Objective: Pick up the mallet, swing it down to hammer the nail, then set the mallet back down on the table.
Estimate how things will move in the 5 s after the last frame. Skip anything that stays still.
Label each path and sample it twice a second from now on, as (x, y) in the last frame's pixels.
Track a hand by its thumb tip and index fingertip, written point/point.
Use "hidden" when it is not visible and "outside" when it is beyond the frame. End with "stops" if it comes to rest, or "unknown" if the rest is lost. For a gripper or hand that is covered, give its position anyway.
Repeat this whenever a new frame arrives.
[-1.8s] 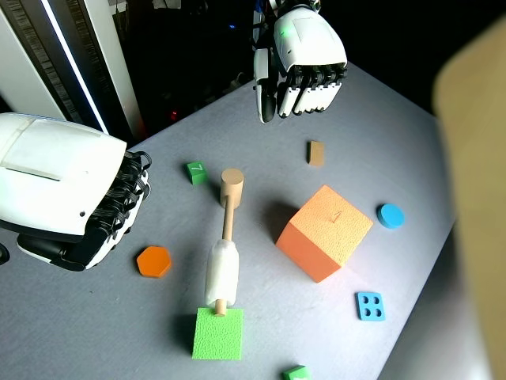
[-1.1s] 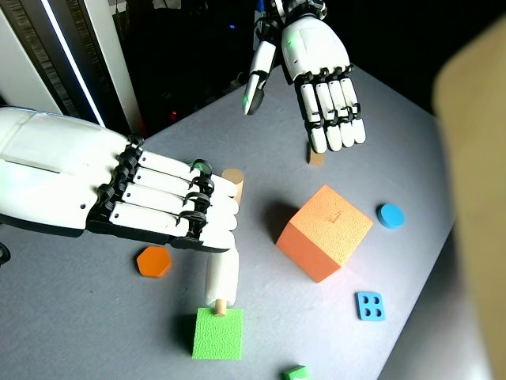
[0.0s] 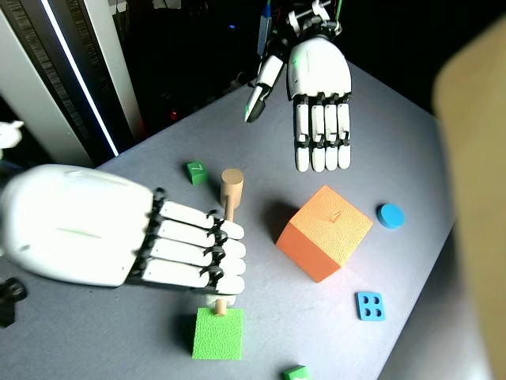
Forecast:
left robot hand: (162, 241)/(243, 233) (195, 232)/(268, 227) (206, 236)/(267, 240) (211, 244)/(262, 254) (223, 246)/(272, 260) (232, 248)/(278, 263) (232, 249)/(273, 265) (232, 249)/(269, 266) (232, 249)/(265, 267) (236, 249)/(250, 261) (227, 246)/(229, 254)
right robot hand: (247, 121)/(303, 171) (249, 131)/(301, 182) (260, 142)/(314, 191) (264, 149)/(321, 198) (264, 153)/(321, 202) (264, 156)/(320, 205) stops

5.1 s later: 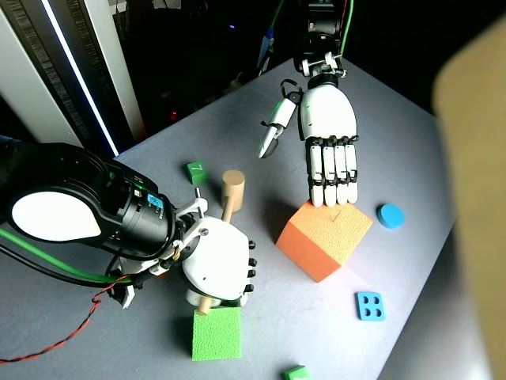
wooden mallet with white grip: (218, 247) (213, 239) (193, 244) (211, 237) (229, 229) (253, 225) (271, 228) (271, 231) (282, 227) (294, 220) (298, 223)
left robot hand: (225, 245)/(225, 253) (225, 237)/(221, 243) (206, 238)/(201, 244) (221, 222)/(221, 235) (237, 205)/(241, 227) (256, 197)/(265, 223) (270, 200)/(282, 226) (268, 202)/(281, 228) (281, 197)/(292, 225) (291, 189)/(303, 218) (296, 192)/(309, 220)

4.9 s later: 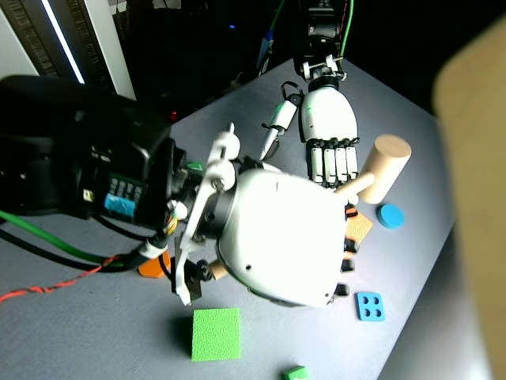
wooden mallet with white grip: (301, 218) (284, 239) (284, 246) (239, 239) (200, 229) (209, 221) (216, 219) (217, 225) (215, 241) (211, 242) (211, 242)
left robot hand: (299, 187)/(312, 216) (286, 213)/(294, 236) (287, 221)/(294, 243) (244, 212)/(250, 236) (205, 205)/(212, 226) (214, 207)/(218, 224) (221, 207)/(226, 224) (221, 209)/(233, 223) (217, 214)/(240, 227) (211, 215)/(238, 226) (190, 230)/(236, 241)
right robot hand: (262, 159)/(319, 208) (262, 159)/(319, 208) (262, 159)/(319, 208) (262, 159)/(319, 208) (263, 160)/(319, 209) (268, 161)/(325, 210) (283, 153)/(346, 202) (281, 136)/(344, 188) (268, 127)/(327, 182) (261, 126)/(318, 181) (257, 125)/(312, 180)

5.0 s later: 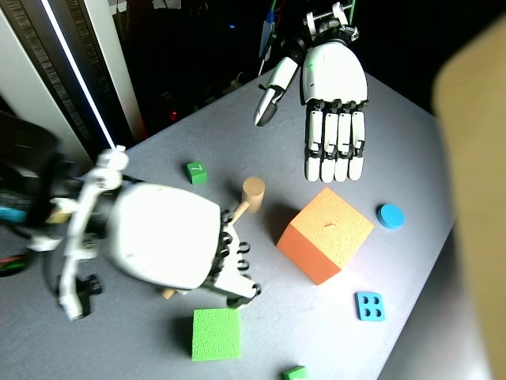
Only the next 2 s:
left robot hand: (190, 230)/(236, 241) (178, 241)/(245, 261) (176, 241)/(249, 264) (175, 246)/(212, 251) (174, 249)/(182, 241)
right robot hand: (257, 125)/(312, 180) (252, 123)/(307, 180) (245, 123)/(293, 179) (247, 128)/(277, 154) (248, 131)/(264, 134)

